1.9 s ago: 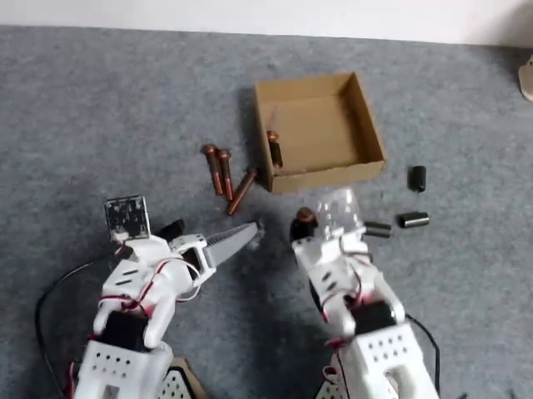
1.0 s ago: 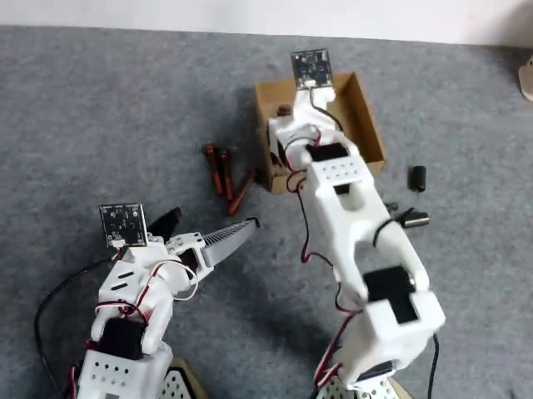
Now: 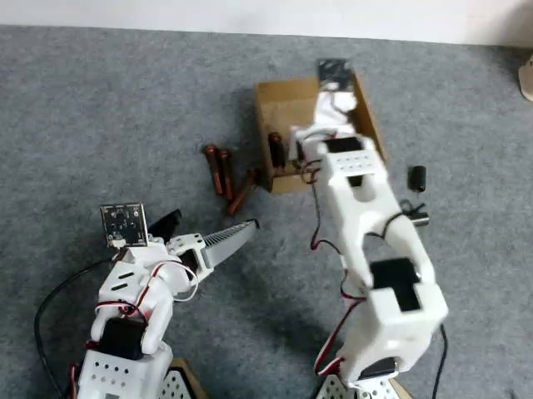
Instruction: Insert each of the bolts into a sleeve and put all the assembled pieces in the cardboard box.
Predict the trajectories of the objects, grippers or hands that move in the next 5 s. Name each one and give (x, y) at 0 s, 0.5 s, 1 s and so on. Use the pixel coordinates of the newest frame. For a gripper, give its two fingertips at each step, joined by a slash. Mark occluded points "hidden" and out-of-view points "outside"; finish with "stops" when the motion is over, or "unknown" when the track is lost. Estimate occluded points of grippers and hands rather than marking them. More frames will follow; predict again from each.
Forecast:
black sleeve: (417, 179) hidden hidden hidden (417, 179) (419, 180) (423, 178) hidden hidden (384, 241) (378, 262)
left gripper: (179, 210)/(257, 222) (179, 210)/(257, 222) (179, 210)/(257, 222) (179, 210)/(257, 222) (179, 210)/(257, 222) (179, 210)/(257, 222) (179, 210)/(257, 222) (176, 214)/(256, 224) (158, 217)/(245, 212) (159, 193)/(195, 189) (185, 177)/(207, 175)
right gripper: (299, 150)/(321, 148) (356, 157)/(379, 156) (397, 169)/(421, 171) (406, 178)/(431, 181) (407, 180)/(429, 182) (409, 180)/(428, 182) (414, 176)/(432, 179) (407, 180)/(426, 183) (386, 204)/(405, 206) (375, 235)/(394, 235) (368, 263)/(387, 261)

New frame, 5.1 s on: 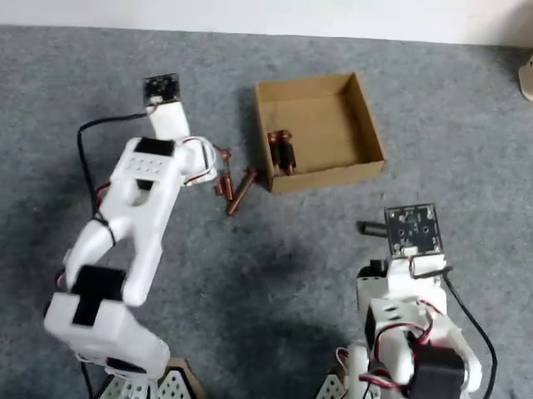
copper bolt: (214, 169) (214, 169) (213, 170) (211, 171) (207, 171) (205, 172) (207, 172) (211, 171) (213, 170) (207, 170) (199, 169)
black sleeve: (376, 268) (377, 268) (378, 268) (378, 268) (377, 271) (371, 279) (371, 279) (371, 279) (371, 279) (374, 274) (378, 263)
left gripper: (192, 175)/(212, 173) (198, 177)/(218, 175) (202, 178)/(221, 176) (201, 178)/(219, 177) (194, 178)/(212, 178) (183, 177)/(208, 176) (171, 181)/(205, 172) (173, 178)/(212, 171) (181, 178)/(217, 173) (189, 178)/(212, 174) (192, 172)/(204, 170)
right gripper: (366, 268)/(386, 267) (369, 269)/(387, 267) (370, 269)/(388, 267) (370, 269)/(388, 267) (368, 272)/(387, 269) (361, 281)/(381, 278) (361, 281)/(381, 278) (361, 281)/(381, 278) (361, 281)/(381, 278) (364, 275)/(383, 273) (369, 264)/(387, 262)

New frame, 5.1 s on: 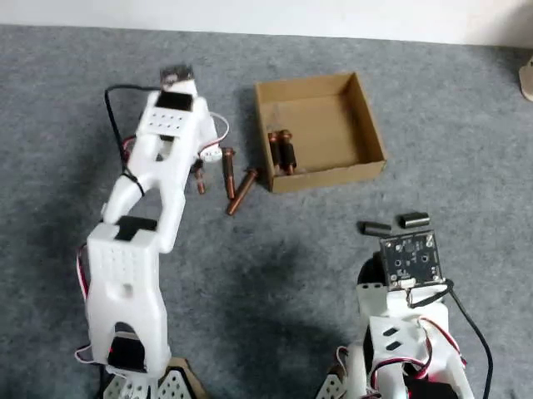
copper bolt: (197, 169) (197, 159) (207, 151) (235, 151) (259, 182) (245, 175) (241, 172) (237, 168) stops
black sleeve: (379, 261) (324, 221) (286, 195) (282, 213) (281, 215) (272, 217) (268, 219) (263, 220) (259, 226) (253, 232) (254, 231)
left gripper: (192, 170)/(202, 170) (193, 160)/(205, 159) (207, 158)/(222, 156) (234, 156)/(249, 153) (255, 186)/(271, 185) (240, 180)/(257, 177) (236, 178)/(253, 175) (233, 176)/(249, 174) stops
right gripper: (370, 262)/(388, 259) (314, 221)/(334, 216) (276, 193)/(296, 188) (271, 210)/(292, 206) (271, 212)/(291, 207) (263, 215)/(282, 210) (259, 216)/(278, 211) (254, 218)/(273, 212) (249, 223)/(268, 217) (244, 229)/(262, 223) (245, 228)/(264, 222)

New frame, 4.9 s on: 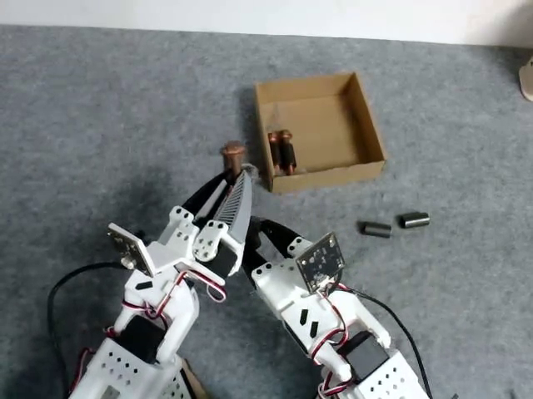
copper bolt: (236, 164) (242, 169) (246, 173) (259, 182) (276, 188) (293, 195) (305, 192) (311, 160) (308, 106) (309, 132) (311, 143)
black sleeve: (252, 232) (255, 230) (255, 229) (265, 224) (280, 218) (296, 211) (306, 201) (311, 169) (308, 110) (309, 130) (312, 141)
left gripper: (230, 172)/(246, 170) (236, 176)/(251, 175) (239, 181)/(255, 180) (239, 186)/(263, 189) (227, 184)/(270, 195) (215, 182)/(276, 202) (206, 180)/(278, 203) (198, 177)/(271, 198) stops
right gripper: (244, 229)/(262, 223) (246, 227)/(264, 221) (246, 227)/(264, 220) (256, 221)/(274, 215) (271, 216)/(290, 209) (286, 210)/(305, 202) (296, 200)/(316, 193) (301, 166)/(321, 163) (297, 108)/(318, 106) (299, 128)/(318, 126) (321, 133)/(346, 132)

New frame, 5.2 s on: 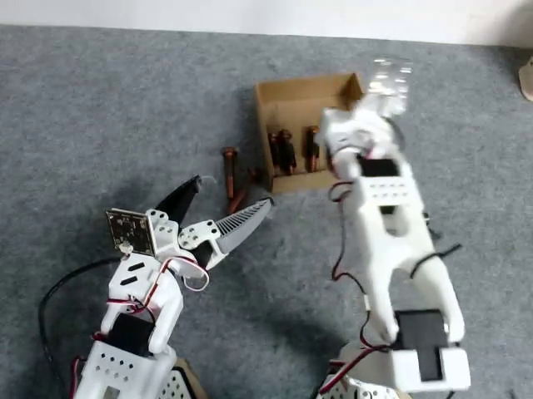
black sleeve: (414, 219) (414, 219) (414, 219) (414, 218) (413, 212) (413, 209) (410, 212) (404, 217) (384, 220) (355, 221) (328, 226)
left gripper: (198, 177)/(272, 200) (198, 177)/(272, 200) (198, 177)/(272, 200) (198, 177)/(272, 200) (198, 177)/(272, 200) (198, 177)/(272, 200) (199, 180)/(272, 203) (200, 184)/(272, 206) (196, 187)/(269, 203) (189, 189)/(265, 196) (184, 182)/(259, 181)
right gripper: (330, 136)/(357, 135) (356, 168)/(377, 161) (382, 201)/(396, 187) (404, 227)/(410, 207) (409, 221)/(408, 203) (413, 218)/(410, 201) (410, 221)/(406, 204) (403, 226)/(399, 210) (381, 227)/(380, 213) (347, 227)/(355, 214) (318, 231)/(330, 219)

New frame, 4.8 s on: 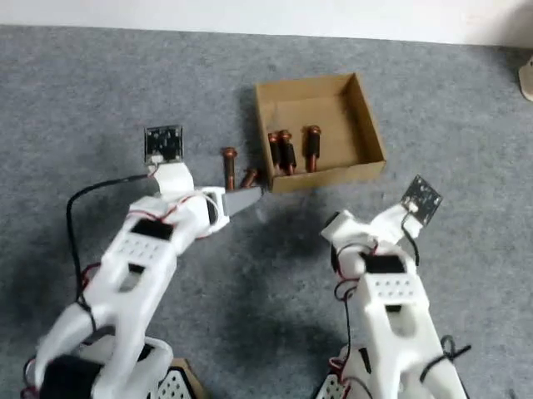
copper bolt: (230, 172) (230, 172) (230, 172) (225, 174) (221, 176) (220, 179) (218, 184) (217, 169) (221, 152) (245, 153) (270, 155)
black sleeve: (337, 221) (313, 234) (311, 231) (311, 231) (311, 231) (311, 231) (311, 231) (306, 231) (286, 228) (287, 215) (289, 202)
left gripper: (185, 190)/(262, 191) (183, 171)/(255, 166) (198, 167)/(254, 165) (204, 168)/(242, 166) (209, 168)/(230, 167) (212, 170)/(225, 168) (208, 171)/(221, 169) (206, 153)/(221, 150) (214, 135)/(230, 132) (239, 132)/(255, 133) (263, 130)/(280, 133)
right gripper: (327, 226)/(340, 214) (303, 238)/(316, 227) (301, 234)/(316, 223) (301, 234)/(316, 223) (301, 234)/(316, 223) (301, 234)/(316, 223) (301, 234)/(316, 223) (296, 232)/(311, 222) (277, 224)/(294, 218) (278, 211)/(296, 205) (279, 198)/(298, 191)

